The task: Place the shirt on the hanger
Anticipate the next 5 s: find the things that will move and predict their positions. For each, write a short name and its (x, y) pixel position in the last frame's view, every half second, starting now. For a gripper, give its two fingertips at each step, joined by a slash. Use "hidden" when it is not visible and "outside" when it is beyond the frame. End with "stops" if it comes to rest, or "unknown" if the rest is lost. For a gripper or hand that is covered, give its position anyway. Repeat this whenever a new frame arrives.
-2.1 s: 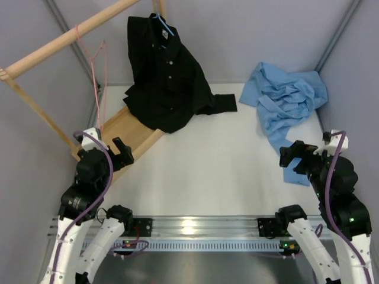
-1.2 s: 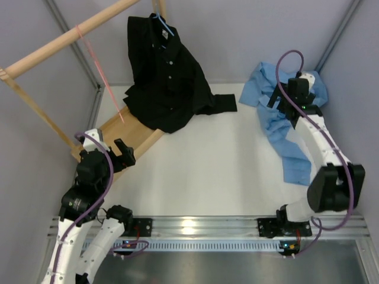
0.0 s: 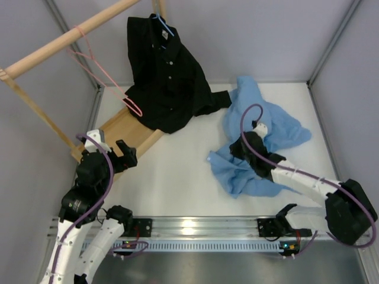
light blue shirt: (256, 142) (225, 163) (225, 160) (225, 159) (226, 160) (230, 162) (230, 163) (231, 162) (233, 159) (227, 155) (212, 147)
robot's left gripper: (113, 154)/(134, 148) (115, 154)/(136, 148) (117, 153)/(138, 149) (124, 152)/(145, 150) (161, 137)/(179, 141) (185, 147)/(204, 160) (198, 147)/(208, 155) (207, 144)/(207, 144) (209, 134)/(209, 134) (206, 131)/(206, 131) (167, 100)/(167, 100)
robot's right gripper: (230, 145)/(231, 146) (200, 134)/(215, 135) (216, 174)/(228, 170) (221, 171)/(221, 171) (216, 151)/(217, 151) (216, 155)/(217, 154) (217, 159)/(217, 158) (219, 168)/(229, 164) (200, 183)/(213, 181) (198, 162)/(200, 162) (204, 99)/(204, 98)

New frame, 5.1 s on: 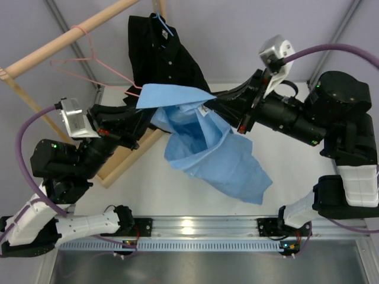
light blue shirt: (208, 144) (213, 178) (218, 192) (218, 192) (217, 192) (216, 193) stops
pink wire hanger: (100, 72) (100, 72) (100, 71) (100, 71) (100, 72) (100, 71) (99, 72) (98, 71) (99, 69) (95, 62) (99, 59)
robot's left gripper: (157, 100)/(157, 100) (204, 149)/(204, 149) (209, 161)/(209, 161) (208, 162)/(208, 162) (199, 167)/(199, 168) (184, 171)/(184, 171) (187, 176)/(188, 176) (186, 177)/(186, 177) (184, 178)/(184, 178) (182, 178)/(182, 178) (180, 179)/(180, 179)
robot's right gripper: (207, 100)/(208, 99) (249, 136)/(250, 136) (244, 154)/(246, 153) (232, 157)/(246, 147) (197, 113)/(211, 99) (154, 107)/(166, 92) (133, 94)/(141, 83) (130, 92)/(134, 88) (128, 85)/(128, 85) (121, 87)/(122, 86) (127, 79)/(127, 78)

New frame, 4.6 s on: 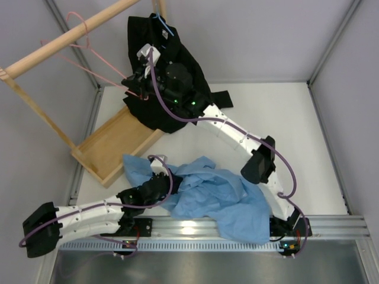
light blue shirt: (213, 194) (213, 194) (211, 193) (207, 189) (206, 188) (206, 187) (206, 176) (198, 173) (193, 172) (190, 172) (189, 175)
pink wire hanger: (92, 60) (102, 59) (159, 79) (251, 125) (249, 151) (237, 161) (221, 156) (219, 154) (220, 153) (221, 153) (219, 156)
robot's left gripper: (181, 178)/(181, 178) (179, 177)/(179, 177) (177, 164)/(177, 164) (185, 144)/(185, 144) (195, 136)/(195, 136) (203, 140)/(203, 140) (220, 148)/(220, 148) (211, 145)/(212, 145) (216, 152)/(224, 159) (186, 104)/(207, 126) (199, 116)/(202, 139)
robot's right gripper: (121, 83)/(121, 83) (132, 82)/(133, 81) (186, 103)/(186, 103) (270, 157)/(271, 157) (265, 185)/(265, 184) (260, 181)/(260, 180) (237, 175)/(237, 175) (237, 174)/(237, 174) (234, 171)/(234, 170) (234, 172)/(235, 172) (234, 176)/(234, 175)

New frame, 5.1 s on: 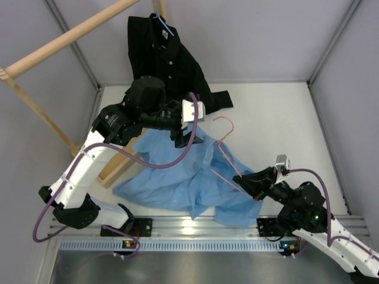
light blue shirt: (188, 176) (188, 178) (188, 179) (188, 180) (188, 181) (188, 182) (188, 183) (187, 174) (192, 168) stops
pink wire hanger: (218, 157) (217, 160) (214, 161) (214, 163) (213, 164) (213, 165) (211, 163) (205, 138) (211, 129) (216, 124) (207, 127)
robot's left gripper: (202, 118)/(203, 141) (209, 139)/(207, 151) (214, 140)/(212, 152) (206, 126)/(208, 152) (207, 139)/(207, 157) (206, 152)/(205, 159) (204, 157)/(204, 158) (199, 135)/(200, 136) (204, 126)/(204, 126) (206, 123)/(207, 124) (198, 125)/(199, 126)
robot's right gripper: (234, 177)/(234, 176) (233, 180)/(233, 179) (231, 182)/(231, 182) (232, 183)/(232, 182) (232, 185)/(232, 184) (232, 186)/(233, 185) (231, 185)/(232, 181) (243, 177)/(250, 167) (230, 167)/(240, 160) (230, 157)/(236, 154) (245, 150)/(245, 150)

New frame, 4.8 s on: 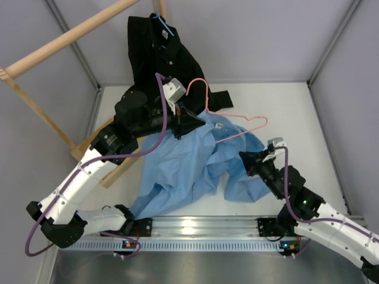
light blue shirt: (195, 163) (189, 173) (188, 174) (189, 171) (193, 161) (199, 158) (204, 162) (209, 178) (211, 183) (213, 180) (225, 172)
pink wire hanger: (213, 120) (195, 140) (188, 148) (187, 141) (194, 125) (205, 122) (217, 129) (226, 159) (227, 169) (233, 164) (247, 149)
robot's left gripper: (204, 120)/(204, 121) (181, 139)/(182, 140) (177, 151)/(177, 152) (174, 139)/(174, 139) (183, 125)/(184, 125) (205, 116)/(205, 116) (210, 129)/(210, 129) (223, 154)/(223, 155) (223, 162)/(223, 162) (214, 133)/(215, 159) (164, 141)/(181, 153)
robot's right gripper: (240, 151)/(241, 151) (244, 146)/(245, 146) (248, 135)/(249, 135) (242, 137)/(242, 137) (219, 147)/(219, 146) (215, 146)/(221, 142) (246, 153)/(260, 139) (224, 152)/(232, 135) (217, 147)/(217, 143) (224, 141)/(224, 140) (244, 126)/(245, 125)

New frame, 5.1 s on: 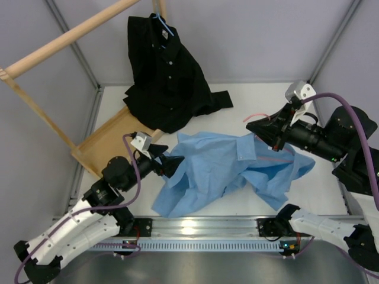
light blue shirt: (229, 170) (227, 164) (226, 161) (224, 162) (225, 163) (224, 163) (224, 162) (224, 162) (223, 162) (223, 162) (223, 165)
pink wire hanger: (252, 144) (253, 138) (251, 133) (243, 133) (242, 131) (239, 129) (235, 131) (235, 127) (237, 124) (240, 127) (241, 133)
robot's left gripper: (169, 147)/(184, 156) (168, 143)/(168, 143) (163, 143)/(163, 143) (149, 147)/(168, 143) (192, 121)/(205, 129) (207, 129)/(227, 135) (209, 129)/(222, 133) (208, 129)/(208, 130) (207, 140)/(209, 140) (193, 127)/(214, 141) (211, 121)/(218, 142)
robot's right gripper: (246, 124)/(247, 123) (254, 118)/(255, 117) (256, 114)/(257, 114) (247, 113)/(248, 112) (240, 116)/(241, 116) (238, 113)/(239, 112) (232, 114)/(233, 113) (233, 111)/(234, 111) (241, 104)/(242, 104) (245, 106)/(246, 105) (243, 116)/(243, 115)

